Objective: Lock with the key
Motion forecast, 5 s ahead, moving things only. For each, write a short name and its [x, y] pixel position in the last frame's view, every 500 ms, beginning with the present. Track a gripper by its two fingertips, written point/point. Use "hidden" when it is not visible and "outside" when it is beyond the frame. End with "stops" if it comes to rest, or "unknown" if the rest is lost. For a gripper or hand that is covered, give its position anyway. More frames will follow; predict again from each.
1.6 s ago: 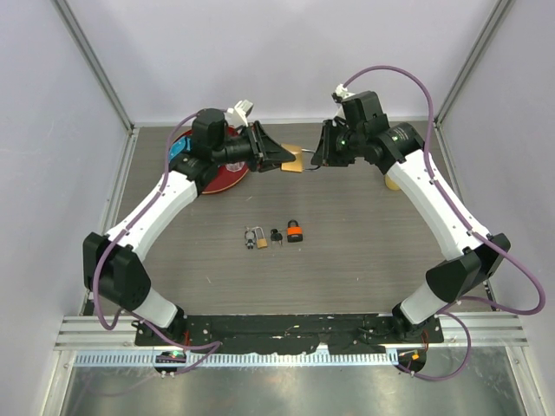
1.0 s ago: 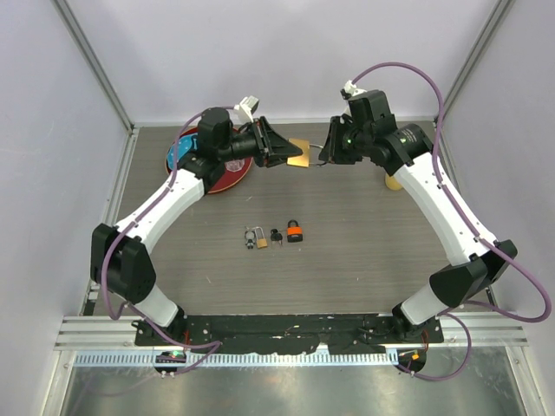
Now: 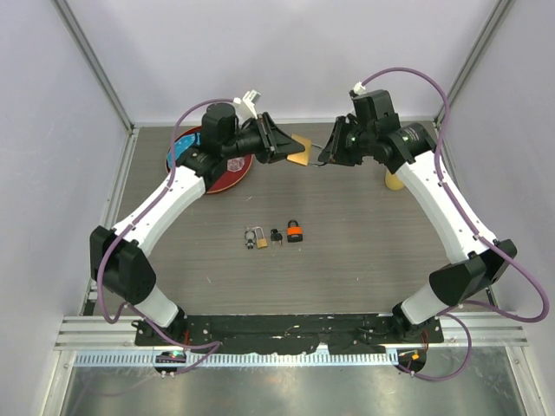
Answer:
large brass padlock: [307, 153] [309, 153] [311, 153] [312, 150] [306, 156] [298, 164] [295, 176] [294, 170] [292, 164] [291, 158] [291, 158]
small silver key with ring: hidden hidden hidden hidden hidden hidden [270, 182] [268, 176] [266, 169] [264, 163] [263, 162]
robot's left gripper: [304, 154]/[307, 151] [306, 156]/[309, 154] [308, 158]/[310, 156] [310, 155]/[312, 152] [300, 163]/[302, 160] [293, 171]/[295, 169] [287, 183]/[289, 181] [290, 170]/[290, 168] [290, 168]/[289, 166] [285, 160]/[285, 157] [276, 152]/[276, 149]
robot's right gripper: [318, 158]/[321, 159] [320, 157]/[323, 158] [322, 153]/[325, 154] [323, 143]/[327, 145] [316, 152]/[320, 153] [304, 142]/[317, 147] [306, 136]/[316, 138] [299, 159]/[303, 161] [292, 157]/[293, 158] [290, 153]/[291, 154] [290, 153]/[291, 154]

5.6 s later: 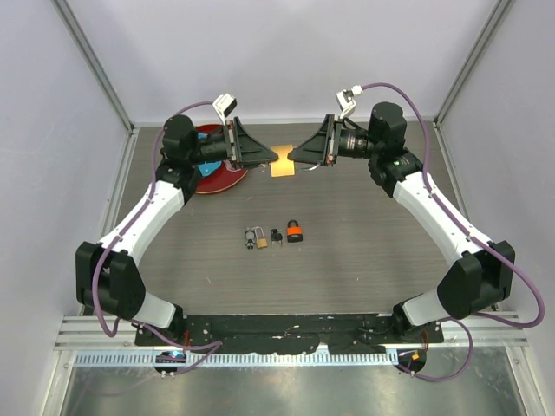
large brass padlock: [291, 160] [291, 160] [292, 158] [292, 158] [292, 159] [292, 165] [285, 165] [279, 165] [278, 164] [278, 160] [278, 156]
small silver key with ring: [264, 165] [264, 165] [265, 165] [265, 164] [265, 164] [264, 164] [258, 165] [253, 167] [251, 167] [251, 164] [252, 162]
robot's left gripper: [277, 158]/[277, 155] [278, 162]/[278, 159] [281, 164]/[282, 161] [283, 161]/[283, 158] [280, 157]/[280, 156] [280, 159]/[280, 157] [268, 160]/[268, 157] [264, 161]/[265, 158] [264, 161]/[265, 159] [265, 160]/[266, 158] [267, 156]/[267, 153]
robot's right gripper: [290, 154]/[291, 156] [290, 154]/[291, 155] [290, 153]/[291, 155] [290, 153]/[291, 154] [291, 153]/[292, 154] [290, 151]/[295, 155] [308, 139]/[321, 145] [291, 162]/[302, 166] [295, 165]/[297, 165] [294, 162]/[297, 162] [294, 155]/[297, 154]

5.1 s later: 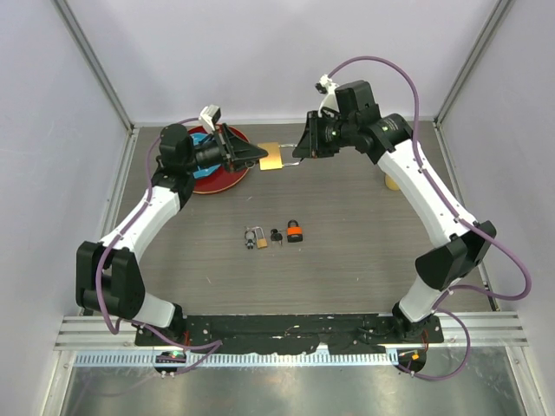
large brass padlock: [278, 155] [283, 156] [287, 154] [290, 154] [293, 159] [295, 159] [297, 158] [304, 151] [308, 151] [300, 162] [302, 157]
small silver key with ring: [252, 161] [257, 162] [262, 162] [266, 163] [269, 167] [272, 167] [273, 165] [279, 159] [285, 162] [282, 176] [283, 174]
robot's left gripper: [268, 156]/[268, 153] [272, 157]/[272, 154] [277, 157]/[277, 154] [281, 159]/[282, 156] [283, 161]/[284, 158] [285, 164]/[286, 160] [289, 161]/[290, 158] [297, 155]/[298, 152] [307, 156]/[308, 153] [295, 170]/[296, 167] [296, 162]/[296, 159]
robot's right gripper: [294, 154]/[297, 154] [296, 155]/[300, 155] [300, 152]/[303, 151] [302, 150]/[306, 149] [304, 156]/[308, 155] [305, 158]/[309, 157] [307, 154]/[311, 153] [311, 148]/[315, 147] [314, 145]/[319, 144] [291, 147]/[308, 151] [296, 130]/[310, 140]

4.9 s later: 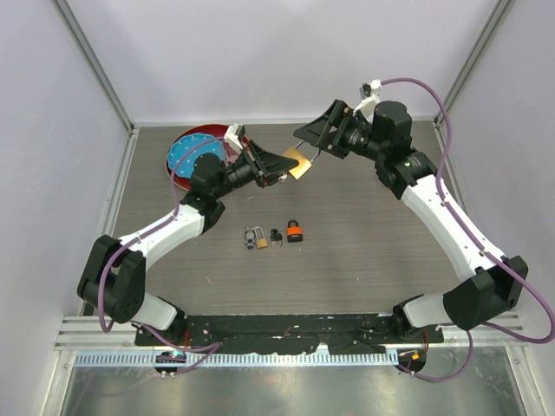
large brass padlock: [302, 159] [300, 148] [299, 144] [293, 146] [294, 143] [294, 142] [296, 144] [302, 170] [310, 201] [319, 232] [319, 233]
small silver key with ring: [284, 175] [282, 167] [283, 163] hidden [286, 165] [286, 171] [283, 184] [281, 198] [293, 210] [306, 222] [307, 227]
robot's left gripper: [296, 164]/[296, 161] [296, 153]/[296, 151] [298, 149]/[297, 145] [286, 166]/[288, 161] [287, 166]/[288, 164] [287, 167]/[287, 167] [283, 190]/[283, 190] [278, 202]/[278, 202] [298, 220]/[299, 220] [306, 224]/[306, 223] [306, 229]/[306, 229]
robot's right gripper: [295, 133]/[311, 142] [294, 126]/[298, 132] [293, 123]/[293, 124] [285, 126]/[285, 127] [286, 124]/[287, 125] [286, 124]/[286, 125] [290, 117]/[291, 118] [296, 170]/[297, 171] [311, 221]/[313, 222] [311, 225]/[313, 225] [314, 219]/[327, 220]

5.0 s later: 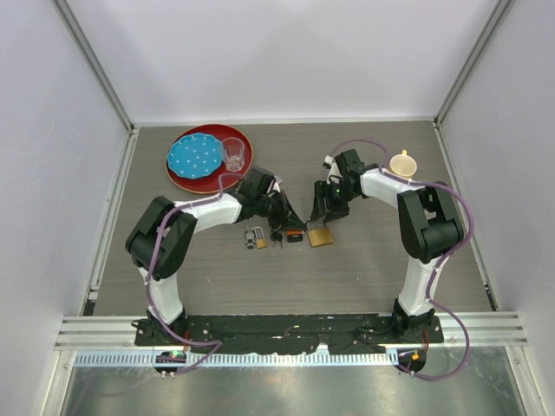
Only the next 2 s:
small silver key with ring: [307, 227] [306, 235] [306, 240] stops
robot's left gripper: [305, 228]/[306, 228] [303, 234]/[306, 231] [289, 216]/[307, 200] [240, 184]/[264, 170] unknown
robot's right gripper: [313, 219]/[327, 220] [315, 204]/[337, 205] [309, 184]/[333, 187] [317, 166]/[343, 169] unknown

